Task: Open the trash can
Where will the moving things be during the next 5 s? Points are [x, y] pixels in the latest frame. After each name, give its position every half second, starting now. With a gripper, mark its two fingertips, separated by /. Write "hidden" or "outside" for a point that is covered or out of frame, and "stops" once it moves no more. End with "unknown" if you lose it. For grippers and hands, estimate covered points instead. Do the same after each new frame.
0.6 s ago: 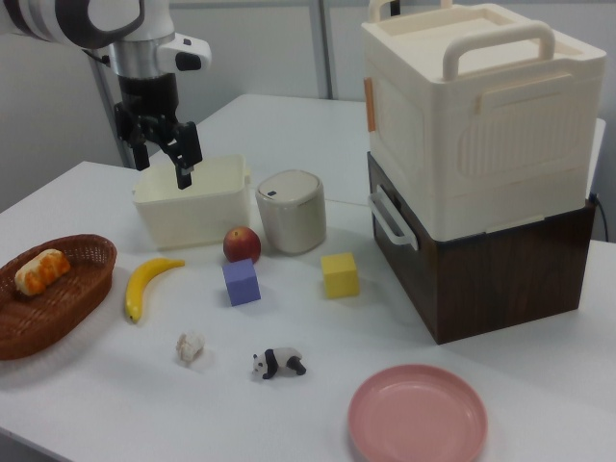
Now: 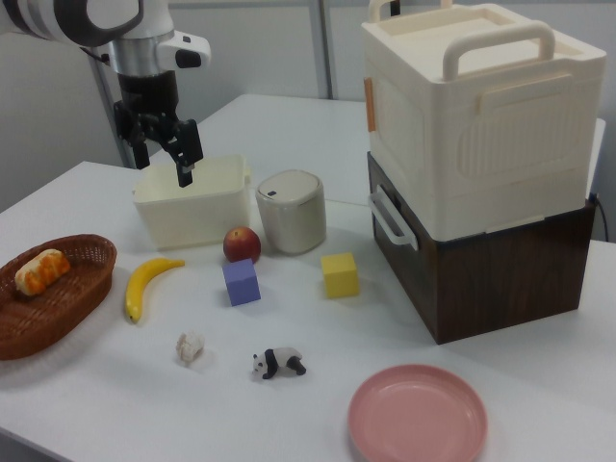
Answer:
gripper: [187, 184]/[148, 169] [186, 185]/[147, 170] [186, 190]/[147, 175] [186, 191]/[147, 176] [180, 194]/[155, 184] [169, 192]/[168, 192] [232, 159]/[232, 158] [279, 155]/[278, 155] [281, 165]/[281, 165] [276, 173]/[275, 173] [277, 179]/[277, 179]

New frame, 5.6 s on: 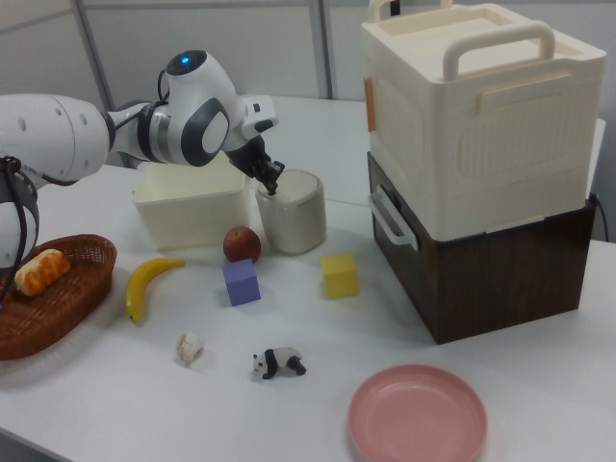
small beige trash can: [292, 212] [292, 212] [292, 212] [293, 211] [293, 211] [294, 208] [294, 204] stops
gripper: [276, 190]/[276, 190] [277, 191]/[277, 191] [280, 192]/[280, 192] [281, 192]/[281, 192] [281, 193]/[281, 192] [276, 163]/[276, 163] [257, 145]/[257, 144] [218, 173]/[204, 170] [225, 170]/[184, 163] [224, 171]/[183, 162] [216, 177]/[174, 166]

